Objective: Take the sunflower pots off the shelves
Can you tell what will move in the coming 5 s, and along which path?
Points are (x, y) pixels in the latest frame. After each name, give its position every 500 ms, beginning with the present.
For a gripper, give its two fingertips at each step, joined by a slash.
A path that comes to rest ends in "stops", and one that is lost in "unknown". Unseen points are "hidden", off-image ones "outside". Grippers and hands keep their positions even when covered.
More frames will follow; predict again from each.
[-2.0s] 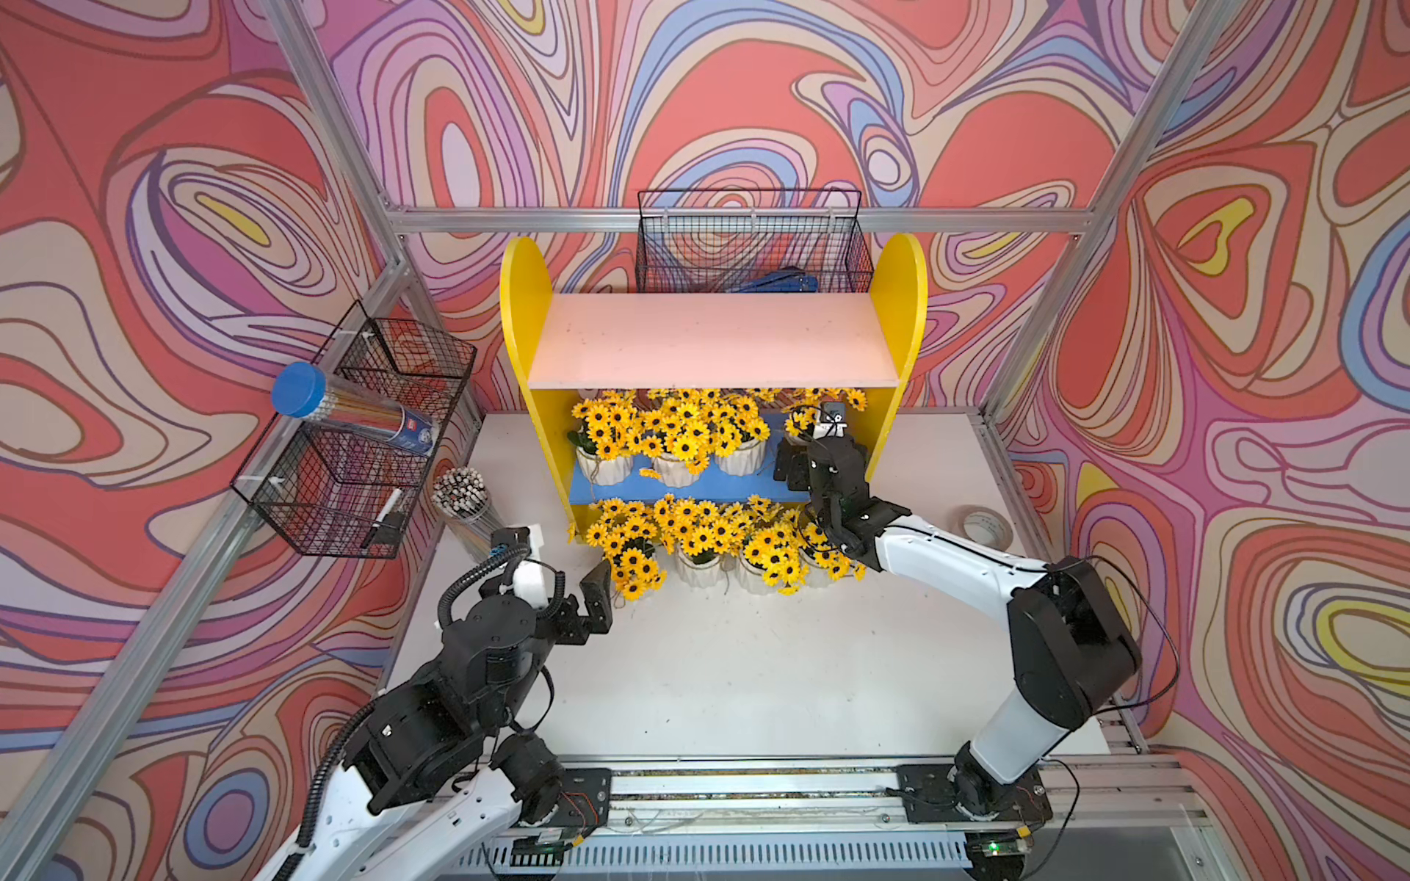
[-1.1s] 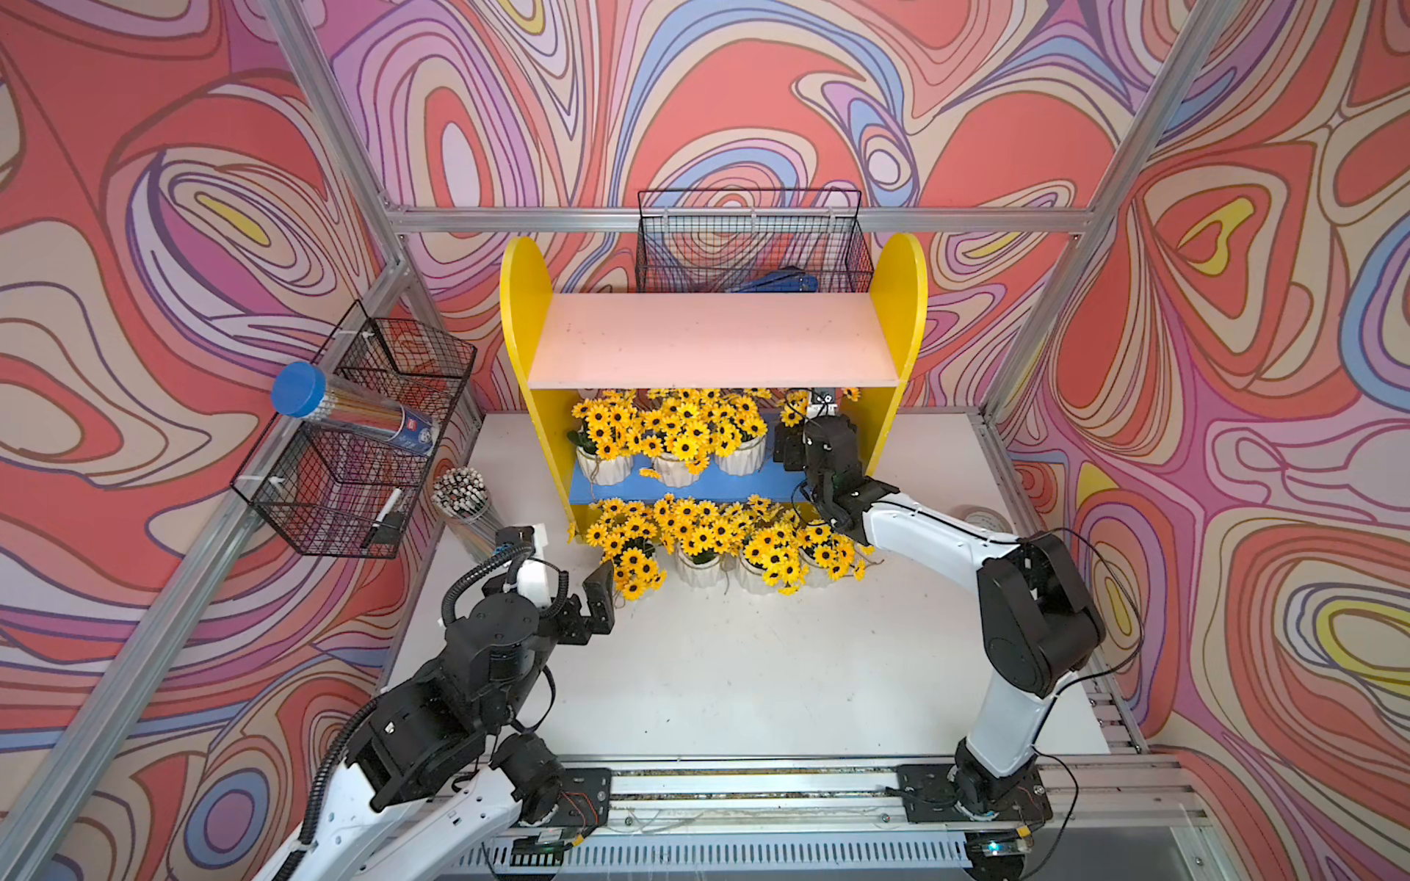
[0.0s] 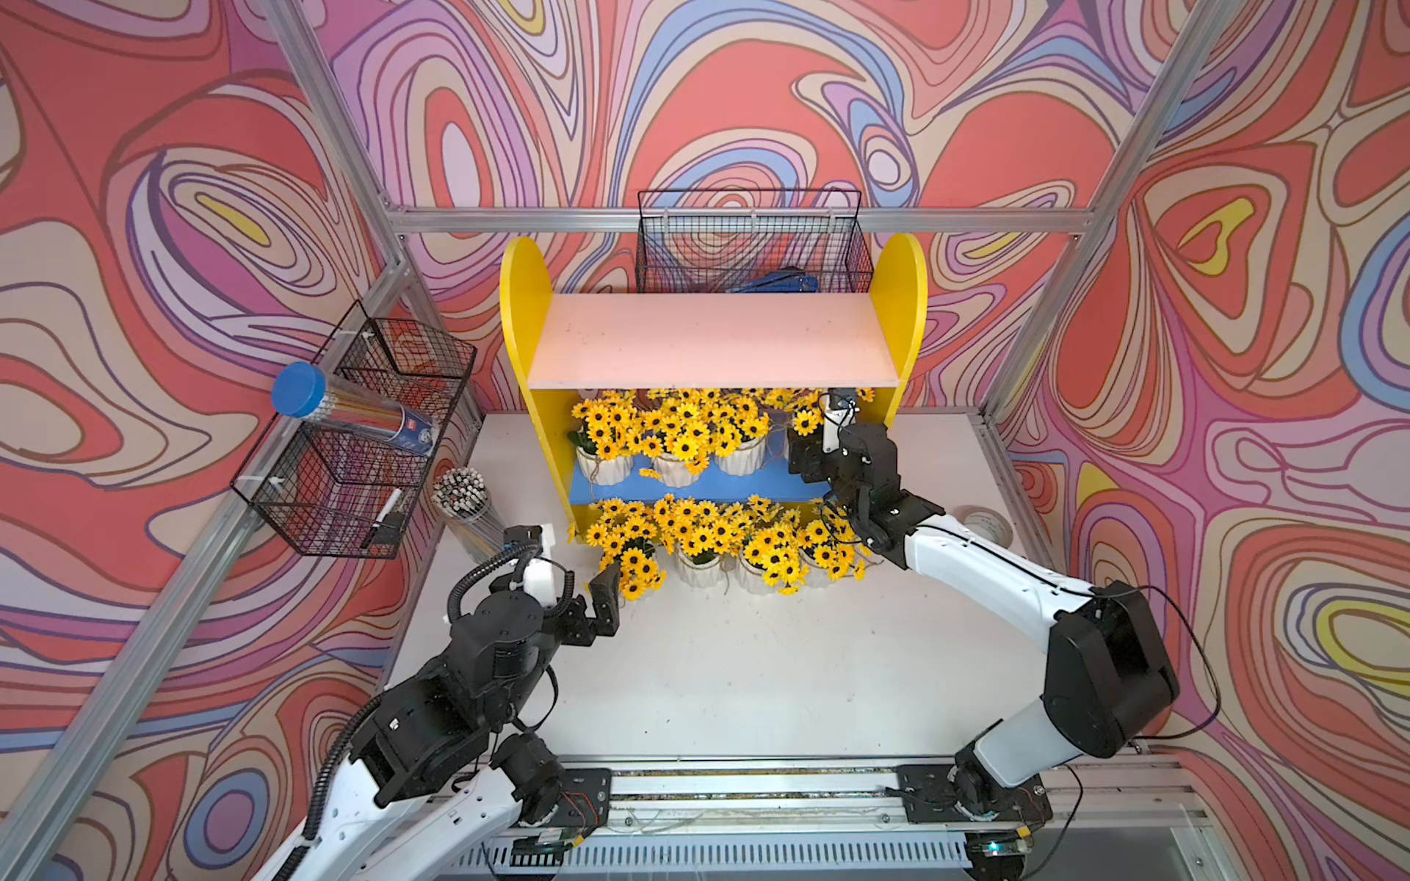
white sunflower pot: (822, 434) (826, 454) (826, 489) (701, 612) (634, 637) (624, 637) stops
robot's left gripper: (550, 562)/(619, 565) (552, 564)/(620, 567) (552, 565)/(621, 568) (522, 583)/(594, 580) (511, 586)/(584, 581) (514, 587)/(587, 582) (516, 587)/(588, 583) (521, 586)/(592, 583) (552, 567)/(622, 572) (558, 533)/(624, 532) (559, 535)/(623, 533)
robot's right gripper: (789, 429)/(838, 422) (791, 462)/(840, 452) (795, 498)/(844, 483) (682, 630)/(720, 591) (627, 662)/(661, 622) (607, 658)/(642, 618) (607, 672)/(645, 624) (630, 689)/(665, 639) (676, 658)/(715, 610) (721, 486)/(774, 461) (714, 453)/(761, 432)

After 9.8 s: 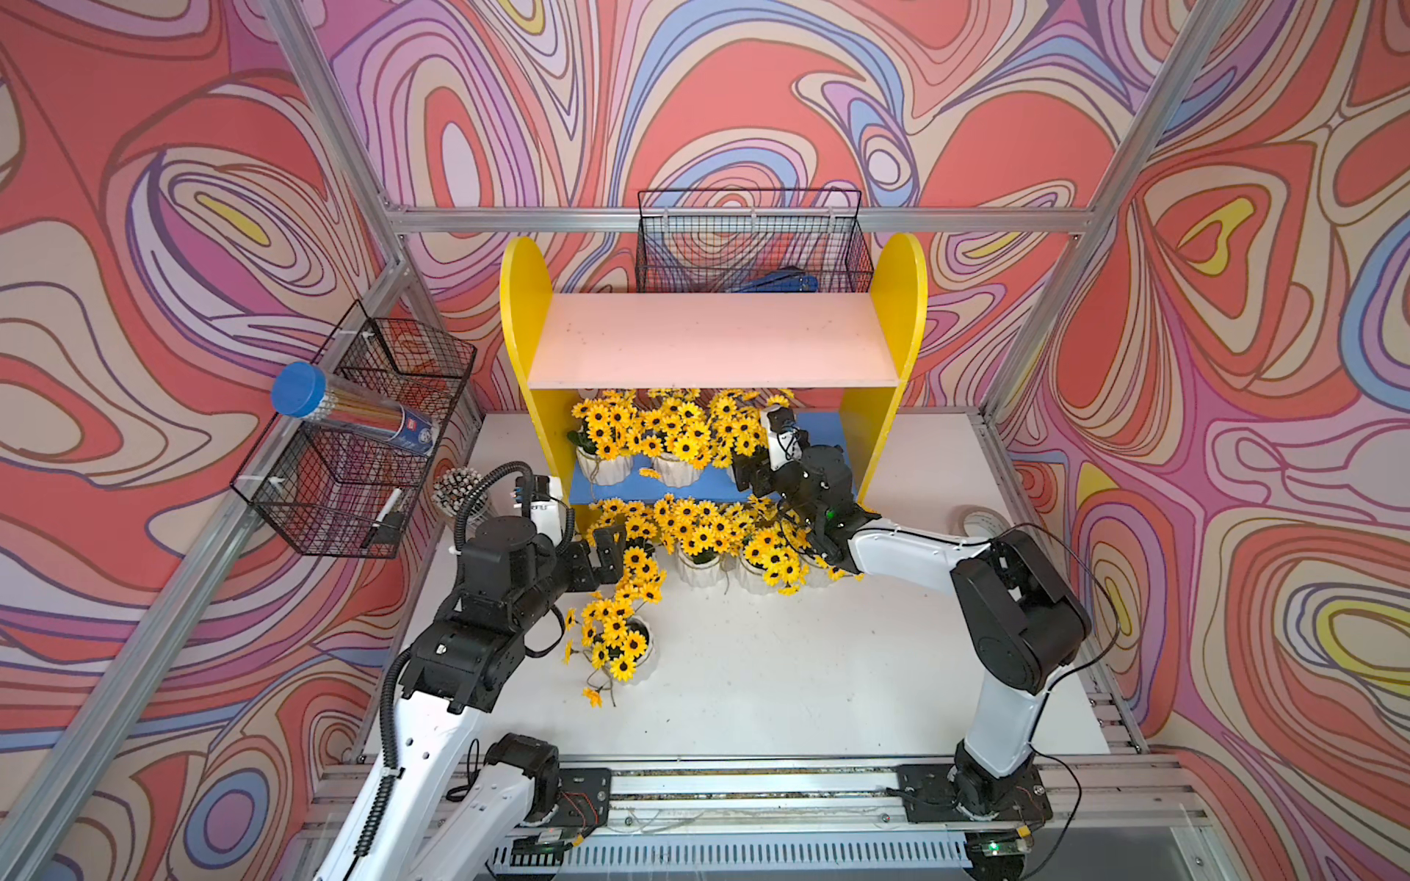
white sunflower pot: (749, 436) (762, 443) (775, 449) (753, 491) (728, 545) (707, 596) (688, 636) (682, 633) (679, 637) (685, 640) (690, 643)
robot's left gripper: (563, 533)/(624, 528) (564, 532)/(624, 527) (564, 532)/(624, 527) (564, 533)/(624, 529) (568, 538)/(627, 534) (573, 567)/(630, 563) stops
robot's right gripper: (727, 446)/(769, 428) (747, 456)/(790, 438) (757, 453)/(802, 433) (732, 495)/(776, 463) (722, 576)/(763, 529) (703, 657)/(737, 612) (674, 654)/(709, 616) (667, 647)/(704, 611) (669, 660)/(710, 618) (685, 668)/(726, 626) (678, 668)/(717, 625)

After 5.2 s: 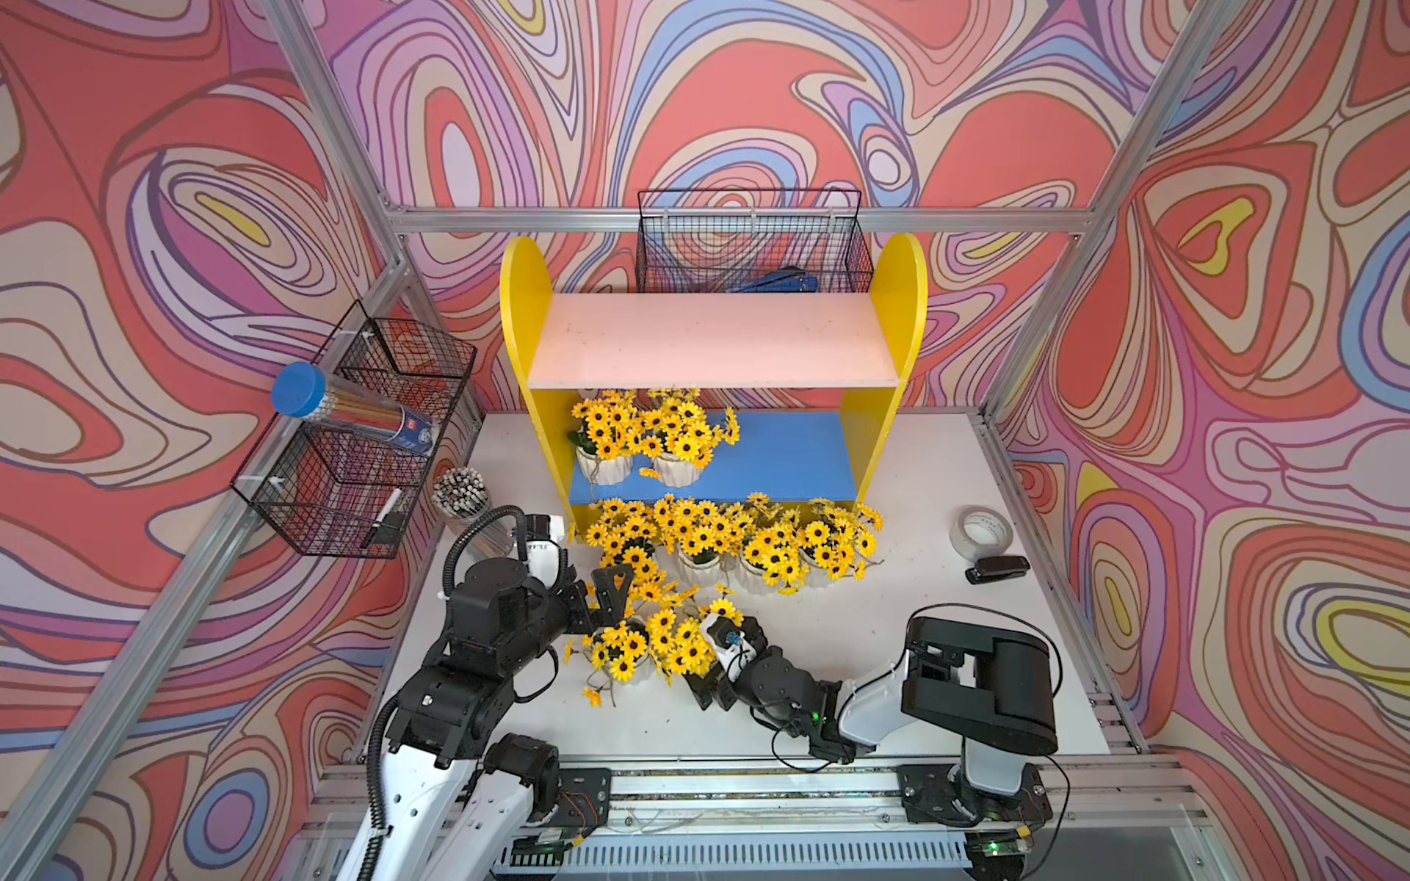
robot's left gripper: (576, 570)/(631, 568) (578, 570)/(633, 569) (583, 571)/(636, 571) (586, 572)/(638, 572) (562, 550)/(621, 547) (544, 537)/(607, 531) stops
robot's right gripper: (676, 661)/(716, 618) (671, 652)/(710, 607) (704, 673)/(743, 628) (710, 689)/(750, 640) (720, 589)/(770, 550) (682, 494)/(725, 466) (661, 471)/(701, 444) (654, 465)/(693, 435) (649, 458)/(689, 427) stops

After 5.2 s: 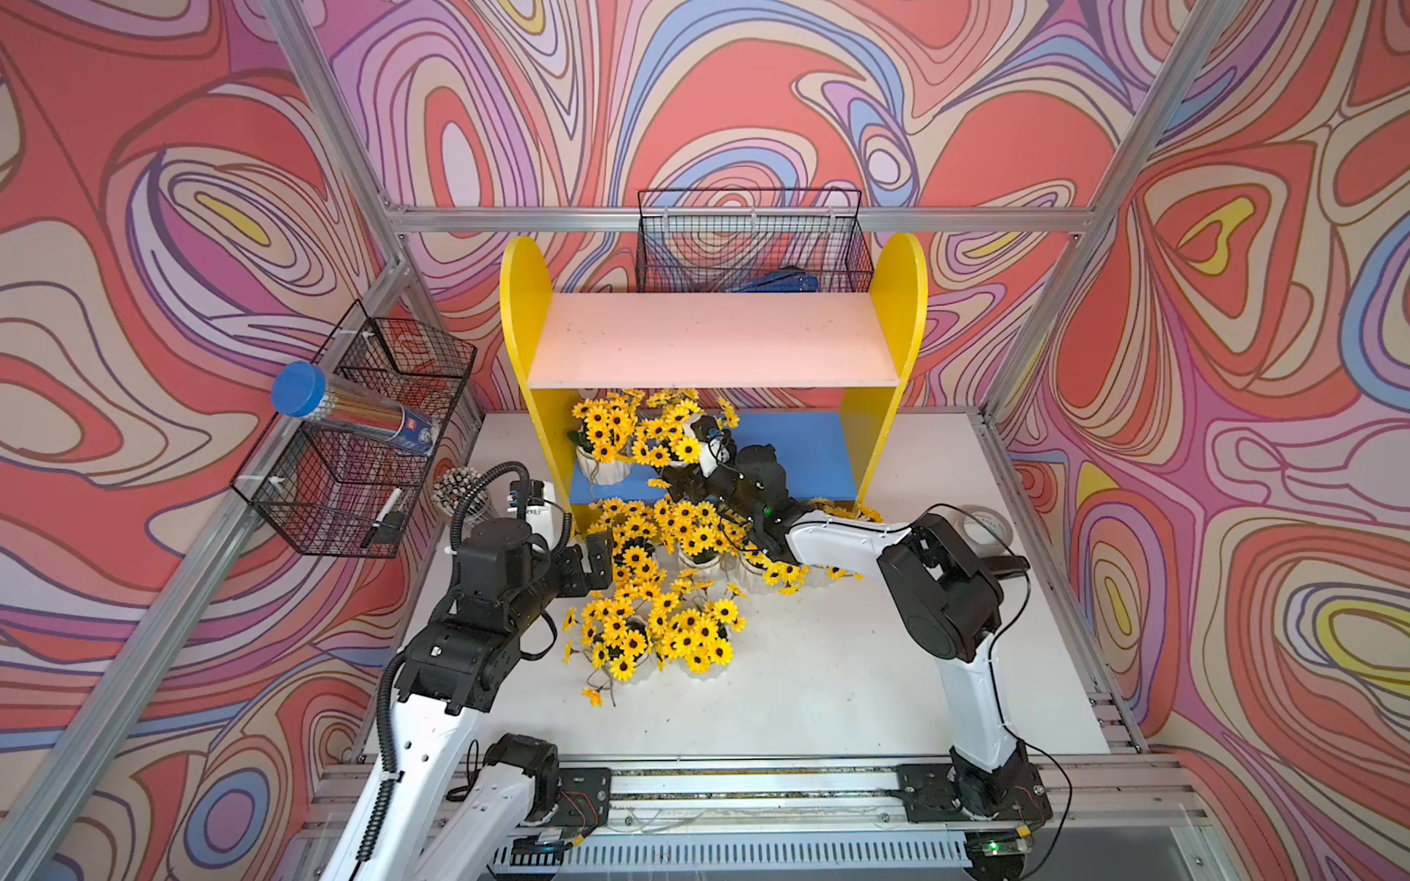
white sunflower pot: (674, 443) (702, 446) (743, 477) (786, 548) (781, 632) (772, 628) (768, 628) stops
robot's left gripper: (547, 539)/(611, 536) (553, 540)/(615, 538) (567, 538)/(626, 538) (591, 537)/(642, 542) (613, 540)/(662, 550) stops
robot's right gripper: (653, 460)/(690, 430) (673, 450)/(715, 417) (715, 477)/(758, 443) (765, 582)/(806, 545) (763, 660)/(804, 627) (755, 649)/(798, 621) (744, 643)/(788, 616) (748, 653)/(793, 625) (740, 653)/(785, 621) (742, 651)/(787, 619) (749, 673)/(792, 638)

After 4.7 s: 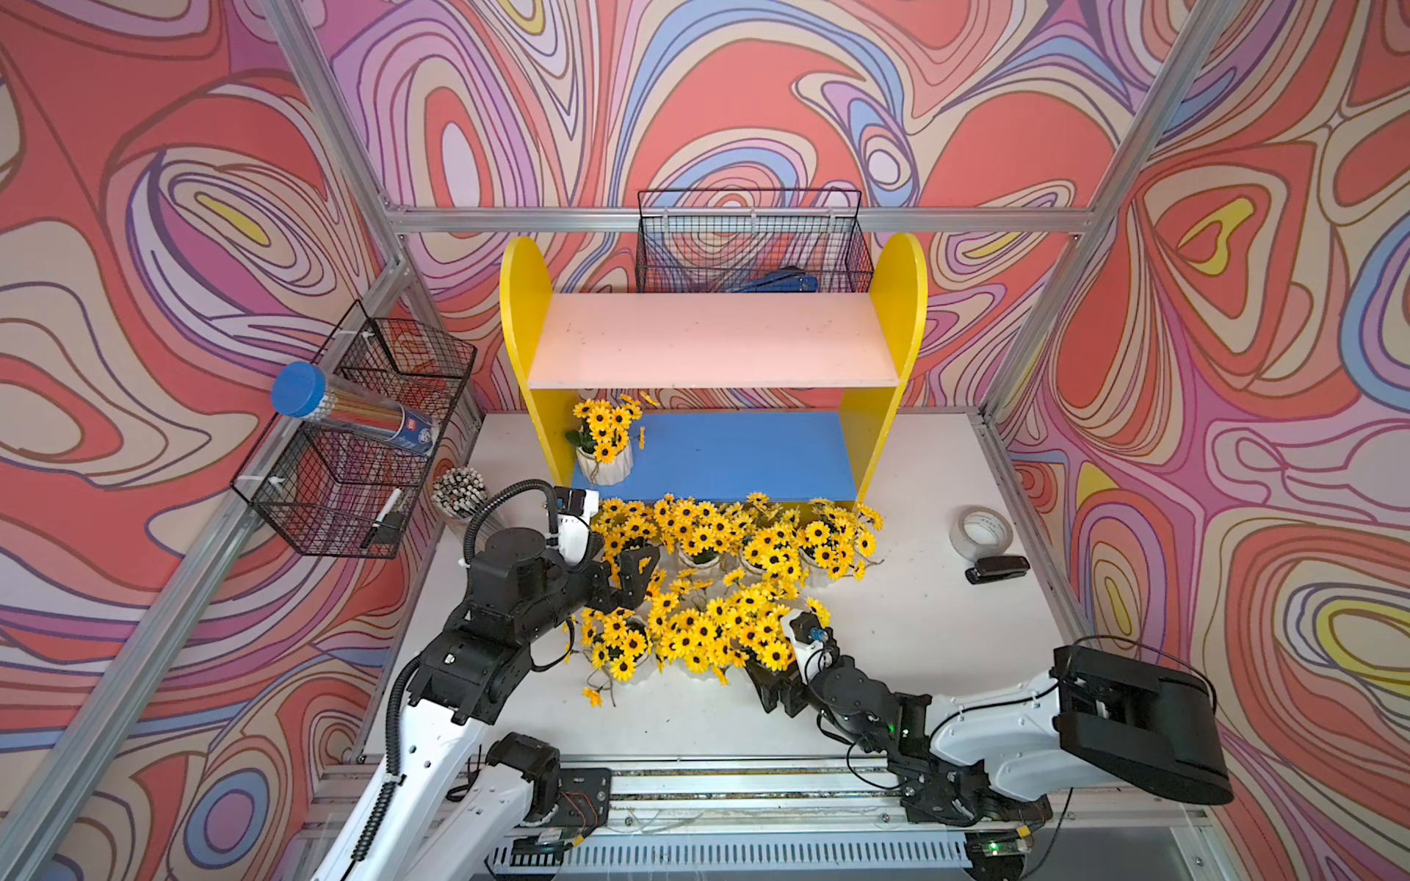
robot's left gripper: (605, 539)/(658, 552) (608, 541)/(661, 553) (601, 539)/(656, 552) (571, 543)/(632, 550) (519, 566)/(589, 562) (516, 572)/(586, 566) (500, 577)/(572, 566) (491, 577)/(564, 565) (500, 577)/(571, 566) (503, 577)/(574, 567) (545, 572)/(609, 573)
robot's right gripper: (743, 661)/(787, 627) (764, 667)/(808, 637) (760, 686)/(804, 651) (765, 670)/(810, 625) (712, 559)/(768, 517) (668, 517)/(714, 480) (622, 497)/(663, 465) (607, 478)/(646, 448) (595, 475)/(631, 443) (586, 465)/(621, 430) (580, 458)/(613, 425)

